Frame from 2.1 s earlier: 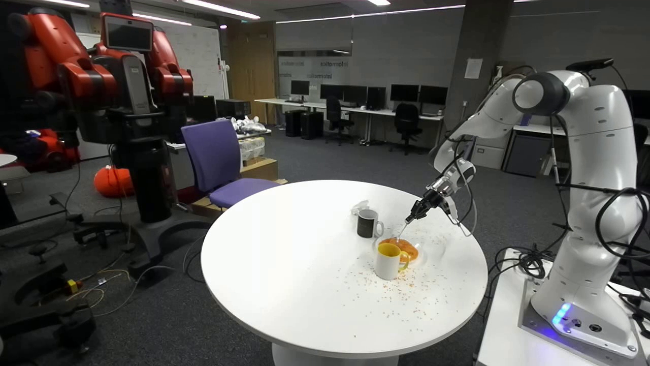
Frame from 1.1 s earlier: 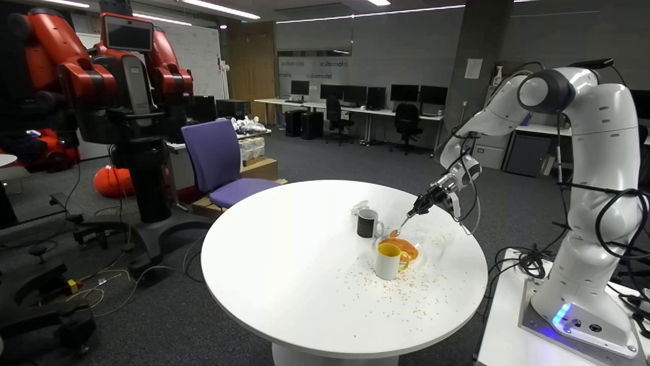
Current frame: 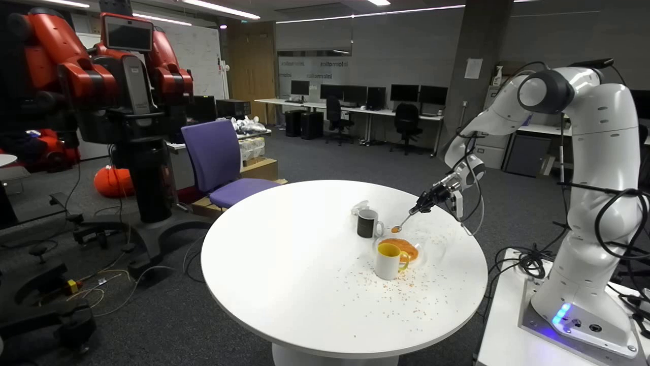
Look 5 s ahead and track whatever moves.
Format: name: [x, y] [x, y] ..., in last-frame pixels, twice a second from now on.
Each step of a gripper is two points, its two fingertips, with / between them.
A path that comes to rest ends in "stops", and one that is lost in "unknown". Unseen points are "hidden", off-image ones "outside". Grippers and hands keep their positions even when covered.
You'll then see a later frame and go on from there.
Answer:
metal spoon: [402, 222] [402, 215] [400, 207] [402, 198] [401, 197] [394, 204] [387, 215] [390, 218] [396, 222] [399, 225] [401, 228]
gripper: [411, 215]/[410, 214] [410, 209]/[410, 209] [408, 202]/[408, 202] [410, 193]/[410, 193] [410, 192]/[410, 192] [401, 198]/[401, 198] [394, 208]/[394, 207] [395, 212]/[395, 211] [400, 216]/[400, 215] [405, 217]/[405, 217] [406, 219]/[406, 219]

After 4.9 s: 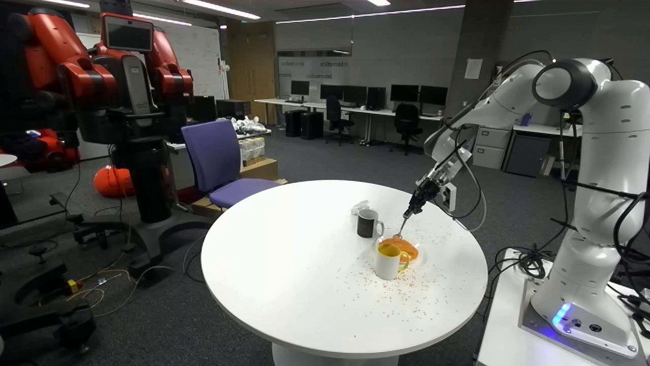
metal spoon: [401, 228] [401, 230] [400, 232] [397, 234] [394, 236] [392, 237] [390, 238] stops
gripper: [406, 219]/[406, 218] [405, 221]/[405, 220] [403, 223]/[403, 223] [400, 224]/[400, 224] [394, 225]/[394, 225] [394, 228]/[394, 228] [393, 229]/[392, 228] [390, 227]/[390, 227] stops

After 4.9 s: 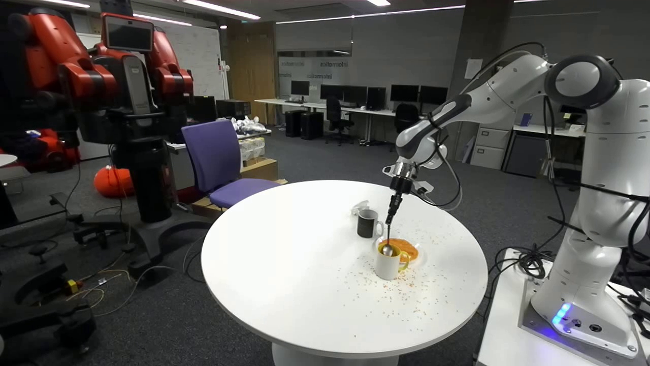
metal spoon: [388, 237] [383, 228] [398, 224] [413, 219] [417, 220] [410, 228] [412, 235] [413, 242] stops
gripper: [388, 225]/[388, 225] [384, 217]/[384, 217] [395, 196]/[395, 196] [422, 198]/[422, 198] [421, 212]/[420, 212] [413, 219]/[413, 219] [416, 225]/[416, 225] [418, 235]/[417, 235] stops

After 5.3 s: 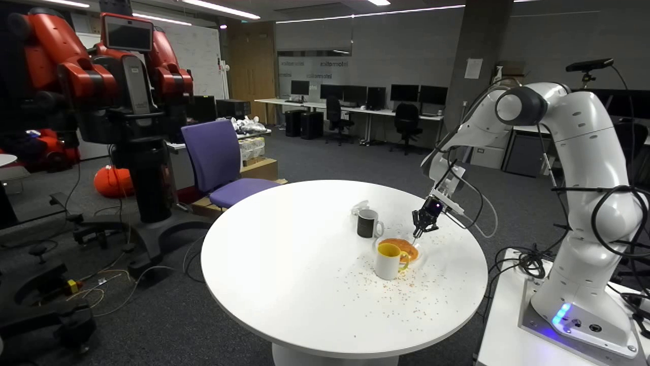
metal spoon: [412, 245] [413, 247] [412, 247] [409, 246] [408, 246] [407, 246] [405, 245] [404, 244] stops
gripper: [416, 238]/[416, 238] [417, 241]/[417, 240] [416, 240]/[415, 240] [413, 239]/[413, 239] [412, 240]/[411, 240] [411, 239]/[410, 239] [410, 239]/[409, 238] [408, 238]/[407, 237] [405, 235]/[405, 235] stops

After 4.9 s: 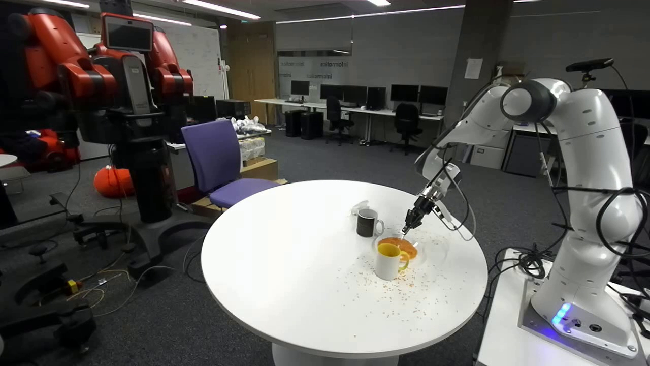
gripper: [404, 234]/[404, 234] [402, 233]/[401, 233] [400, 232]/[400, 232] [400, 231]/[400, 231] [401, 229]/[401, 229] [402, 228]/[402, 228] [403, 227]/[403, 227] [402, 226]/[402, 226] [403, 226]/[403, 226] [405, 225]/[405, 224] [408, 222]/[408, 222]

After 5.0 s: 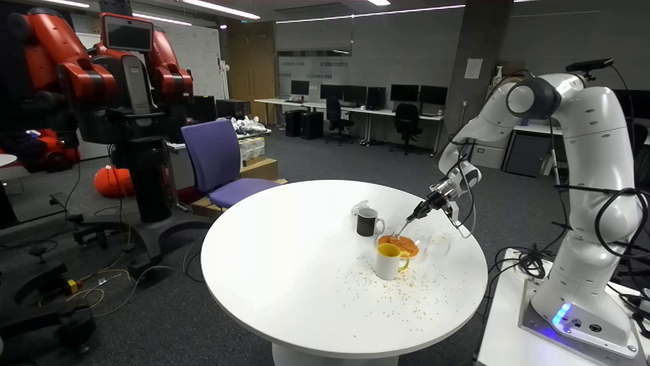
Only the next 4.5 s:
metal spoon: [401, 230] [401, 226] [401, 220] [401, 215] [401, 208] [400, 200] [399, 193] [397, 189] [392, 187] [387, 189]
gripper: [408, 222]/[408, 222] [409, 219]/[409, 219] [409, 214]/[409, 213] [408, 209]/[408, 209] [408, 203]/[408, 203] [407, 197]/[407, 197] [407, 189]/[407, 188] [405, 184]/[405, 184] [400, 183]/[400, 183] [392, 186]/[392, 186]

